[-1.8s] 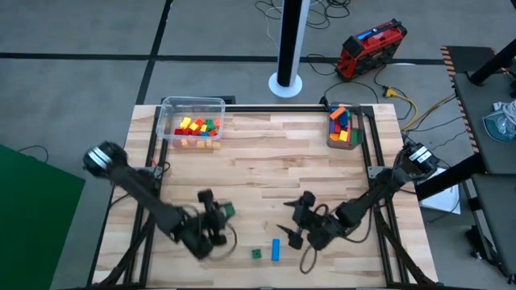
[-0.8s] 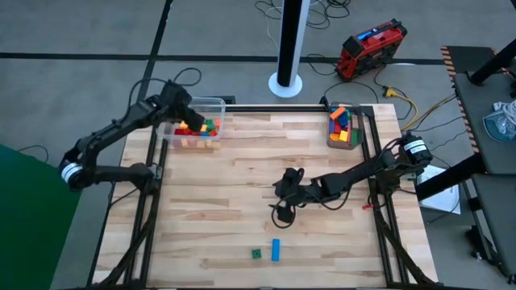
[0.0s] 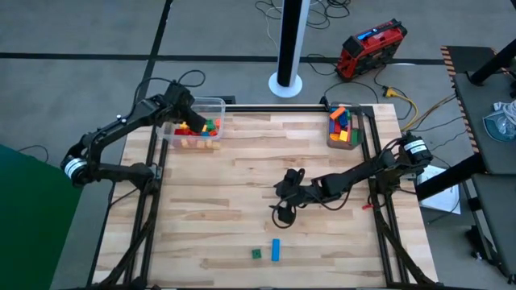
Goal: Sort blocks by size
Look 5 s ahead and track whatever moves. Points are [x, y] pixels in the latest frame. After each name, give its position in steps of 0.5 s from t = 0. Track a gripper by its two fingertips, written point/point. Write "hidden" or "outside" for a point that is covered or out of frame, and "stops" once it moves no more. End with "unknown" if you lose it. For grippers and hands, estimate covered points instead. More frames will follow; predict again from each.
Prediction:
left gripper: [190, 126]/[198, 130] [185, 125]/[200, 132] [195, 136]/[208, 146] [206, 147]/[216, 160] [216, 158]/[223, 173] [225, 182]/[232, 197] [231, 193]/[239, 209] [230, 193]/[238, 210] [230, 193]/[238, 210] [235, 218]/[239, 234] [240, 242]/[240, 258]
right gripper: [269, 206]/[272, 186] [269, 206]/[272, 186] [267, 206]/[271, 186] [266, 205]/[270, 186] [264, 205]/[268, 185] [266, 229]/[267, 208] [267, 261]/[263, 238] [257, 262]/[256, 241] [256, 259]/[256, 244] [251, 265]/[251, 251] [245, 270]/[245, 257]

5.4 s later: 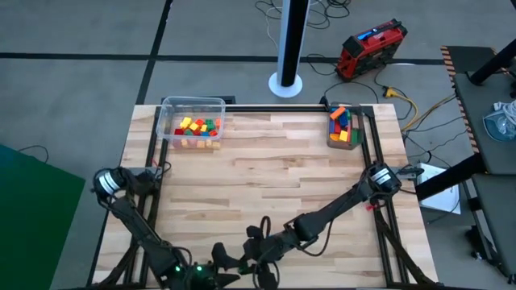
small green block: [245, 269] [246, 270] [243, 261] [236, 224] hidden hidden hidden [197, 128] stops
left gripper: [244, 262]/[240, 277] [247, 264]/[245, 275] [246, 257]/[244, 266] [239, 219]/[239, 228] [213, 146]/[217, 154] [196, 126]/[204, 133] [197, 120]/[206, 132] [210, 142]/[218, 156] [220, 179]/[226, 193] [226, 198]/[231, 212] [228, 200]/[233, 215]
right gripper: [241, 274]/[240, 263] [242, 275]/[240, 262] [247, 271]/[245, 254] [267, 259]/[264, 237] [277, 254]/[274, 233] [278, 253]/[275, 231] [279, 252]/[275, 231] [280, 251]/[276, 230] [281, 255]/[278, 236] [285, 266]/[285, 247] [277, 266]/[279, 249]

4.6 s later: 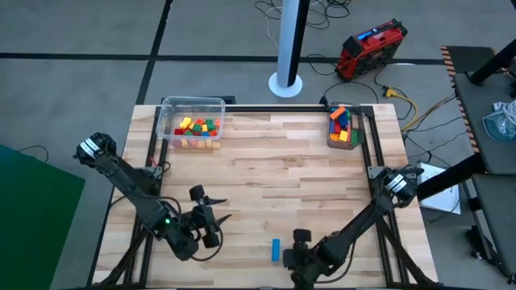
long blue block: [276, 250] [275, 251] [264, 239] hidden hidden hidden hidden hidden [346, 133] stops
left gripper: [227, 200]/[232, 214] [228, 201]/[233, 215] [228, 201]/[233, 215] [229, 201]/[234, 216] [229, 202]/[234, 216] [230, 202]/[235, 217] [230, 202]/[235, 217] [230, 203]/[234, 217] [230, 204]/[234, 218] [236, 189]/[236, 204] [234, 179]/[232, 194]
right gripper: [286, 268]/[286, 250] [275, 265]/[277, 249] [268, 246]/[267, 234] [270, 239]/[269, 228] [272, 233]/[272, 222] [284, 215]/[284, 204] [332, 149]/[331, 139] [316, 159]/[320, 146] [285, 187]/[295, 170] [278, 199]/[279, 182] [283, 206]/[278, 188]

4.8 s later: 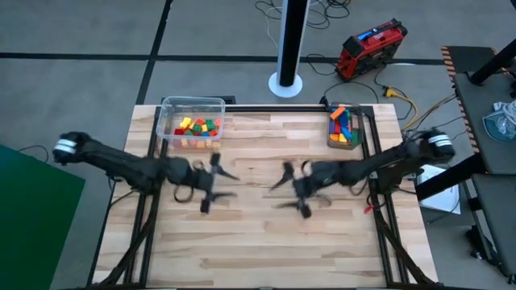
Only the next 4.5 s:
left gripper: [240, 180]/[238, 195] [226, 178]/[223, 193] [211, 176]/[208, 191] [197, 174]/[193, 188] [203, 170]/[201, 185] stops
right gripper: [274, 207]/[269, 189] [296, 205]/[290, 186] [318, 203]/[311, 183] [340, 201]/[332, 180] [340, 205]/[331, 188] [337, 203]/[328, 188] [334, 198]/[325, 184] [330, 187]/[325, 168] [332, 191]/[326, 173] [334, 196]/[326, 179]

